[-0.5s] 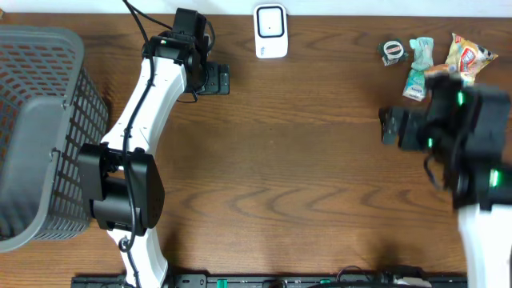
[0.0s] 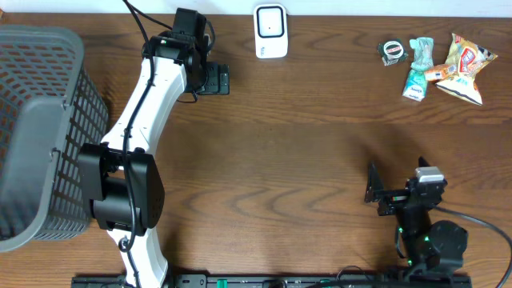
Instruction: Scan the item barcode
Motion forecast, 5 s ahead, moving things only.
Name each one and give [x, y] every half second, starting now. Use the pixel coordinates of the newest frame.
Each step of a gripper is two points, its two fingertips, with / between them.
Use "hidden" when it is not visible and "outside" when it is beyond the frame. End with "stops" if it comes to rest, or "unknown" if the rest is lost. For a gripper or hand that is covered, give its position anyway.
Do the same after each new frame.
robot's left gripper: [190, 82]/[226, 83] [190, 82]/[226, 83] [190, 82]/[226, 83] [190, 82]/[226, 83] [180, 103]/[217, 105] [156, 147]/[198, 149] [135, 182]/[180, 182] [138, 176]/[182, 177] [133, 162]/[176, 161] [129, 165]/[172, 163] [128, 164]/[172, 164]

